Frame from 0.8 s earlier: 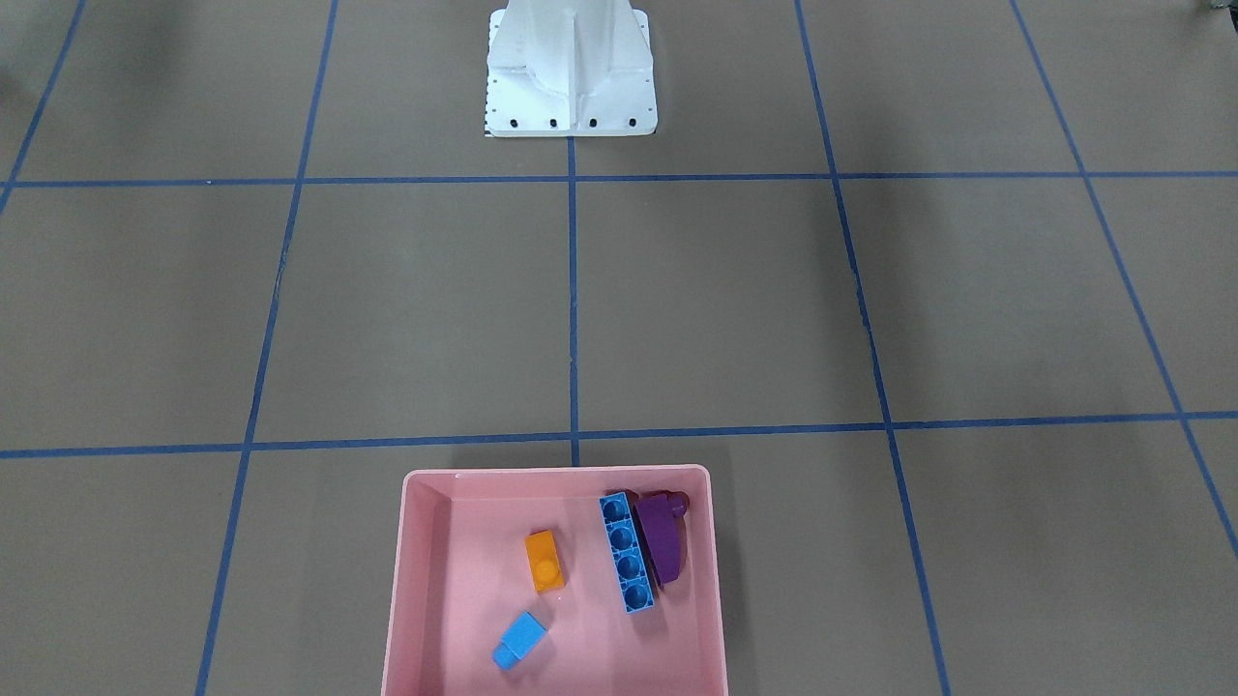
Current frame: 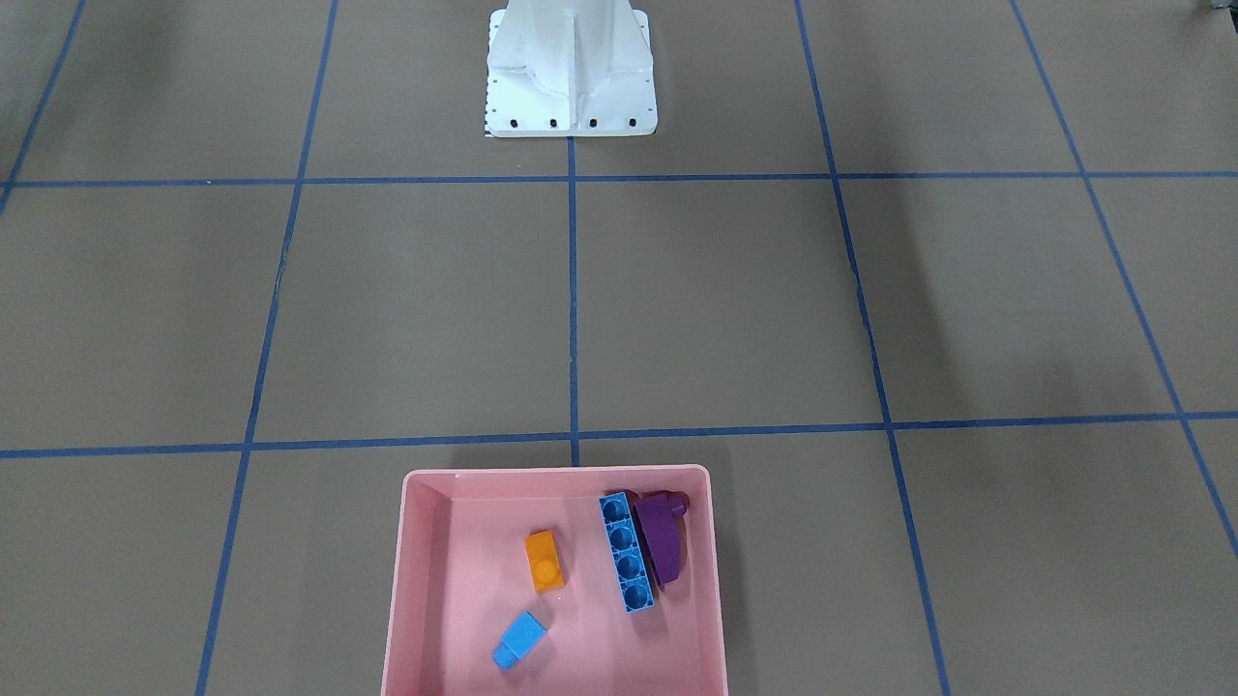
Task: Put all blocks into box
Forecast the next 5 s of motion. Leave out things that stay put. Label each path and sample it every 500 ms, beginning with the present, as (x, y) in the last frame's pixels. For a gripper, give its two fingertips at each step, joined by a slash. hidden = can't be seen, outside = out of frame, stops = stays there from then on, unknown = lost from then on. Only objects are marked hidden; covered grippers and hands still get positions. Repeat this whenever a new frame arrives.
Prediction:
green block: hidden hidden hidden hidden (335, 524) (427, 543) (466, 560) (475, 571) stops
robot's right gripper: outside outside outside (69, 430)/(33, 432) (311, 513)/(278, 512) (447, 551)/(418, 548) (481, 555)/(453, 551) (492, 566)/(412, 557) (399, 586)/(301, 583) (137, 514)/(30, 524) outside

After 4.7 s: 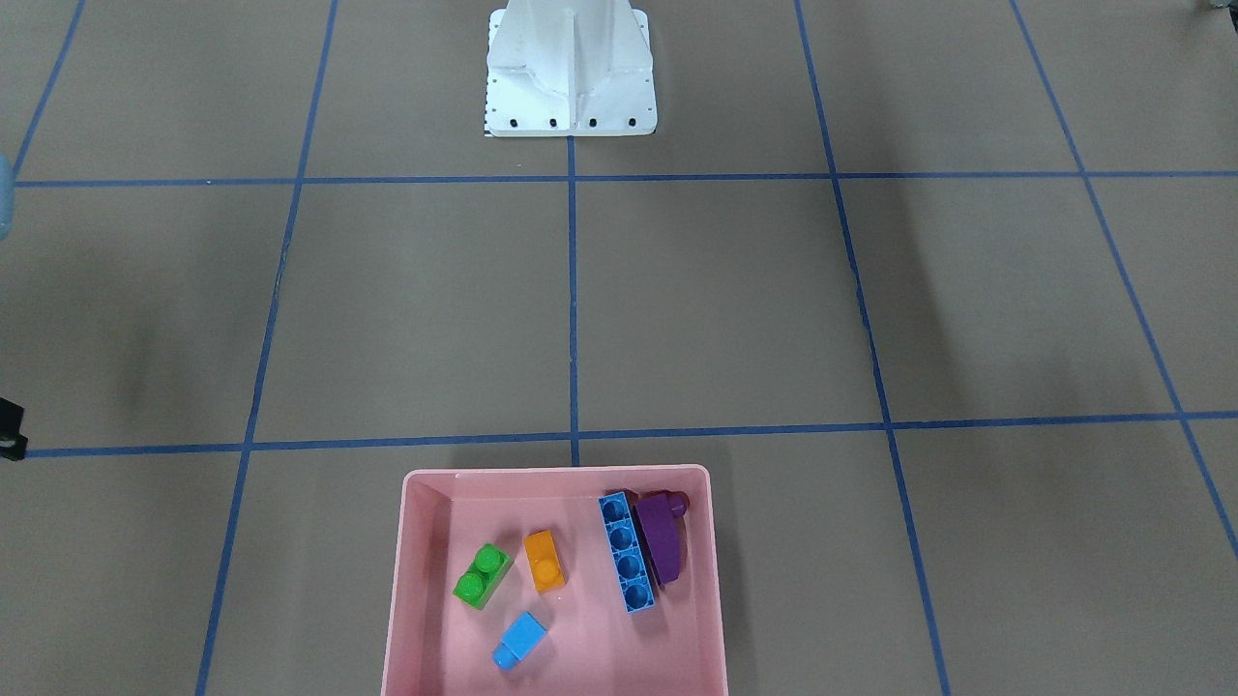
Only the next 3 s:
robot's right gripper: (28, 455)/outside outside outside outside outside stops

